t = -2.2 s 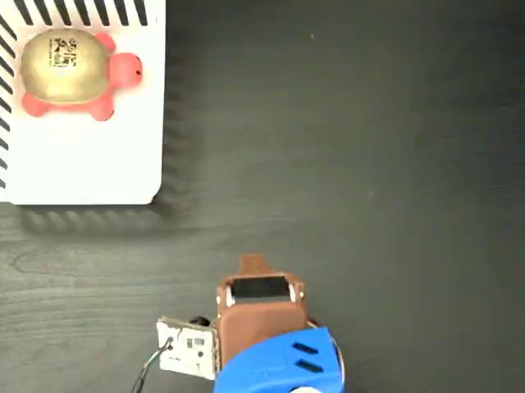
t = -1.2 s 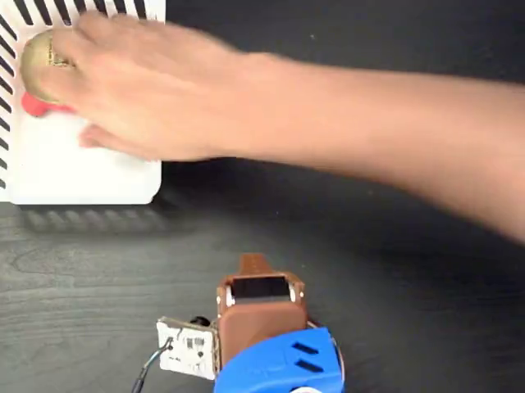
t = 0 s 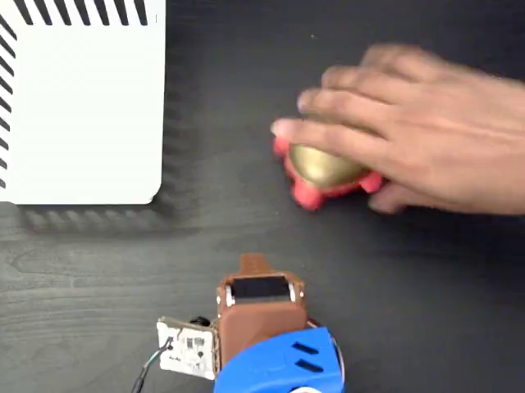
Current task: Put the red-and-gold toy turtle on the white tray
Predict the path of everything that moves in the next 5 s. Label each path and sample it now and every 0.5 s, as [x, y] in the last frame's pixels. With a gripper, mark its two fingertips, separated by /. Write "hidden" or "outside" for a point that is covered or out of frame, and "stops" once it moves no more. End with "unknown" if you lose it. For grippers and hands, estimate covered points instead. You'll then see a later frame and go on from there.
robot gripper: [253, 270]/[253, 257] [253, 270]/[253, 257] [253, 270]/[253, 257] [253, 270]/[253, 257] [253, 270]/[253, 257] [253, 270]/[253, 257] [251, 270]/[251, 257] [273, 239]/[269, 220] [310, 187]/[303, 158] [337, 170]/[324, 121] [348, 183]/[329, 111]

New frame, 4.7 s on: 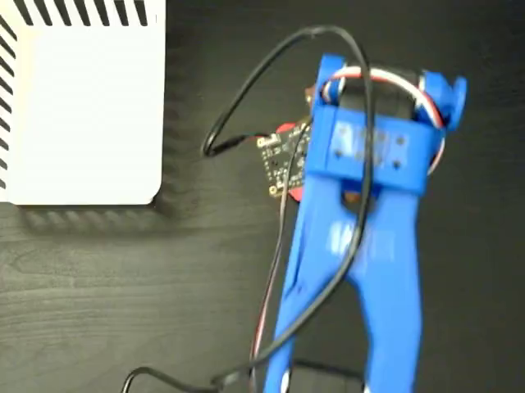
red-and-gold toy turtle: [336, 151] [336, 151] [336, 151] [336, 151] [332, 147] [327, 143] [256, 82] [133, 65] [83, 81] [73, 95] [73, 96]
robot gripper: [345, 180]/[326, 116] [351, 185]/[330, 106] [345, 181]/[325, 100] [343, 186]/[323, 109] [338, 184]/[320, 109] [333, 181]/[317, 105] [262, 123]/[247, 43] [141, 106]/[123, 25] [91, 121]/[71, 43] [81, 133]/[60, 57] [79, 138]/[54, 48]

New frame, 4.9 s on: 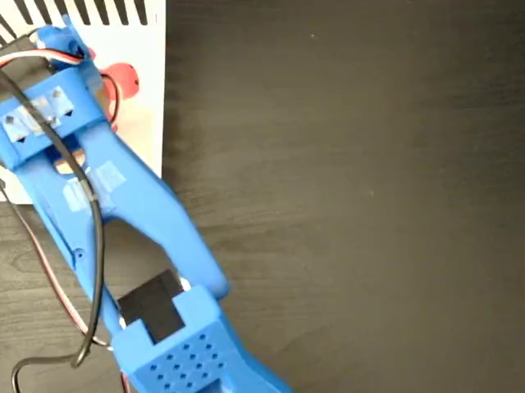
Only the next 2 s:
red-and-gold toy turtle: [71, 95] [83, 103] stops
robot gripper: [79, 138]/[54, 48] [80, 144]/[51, 47] [79, 136]/[54, 53] [131, 133]/[114, 94] [217, 199]/[212, 177]

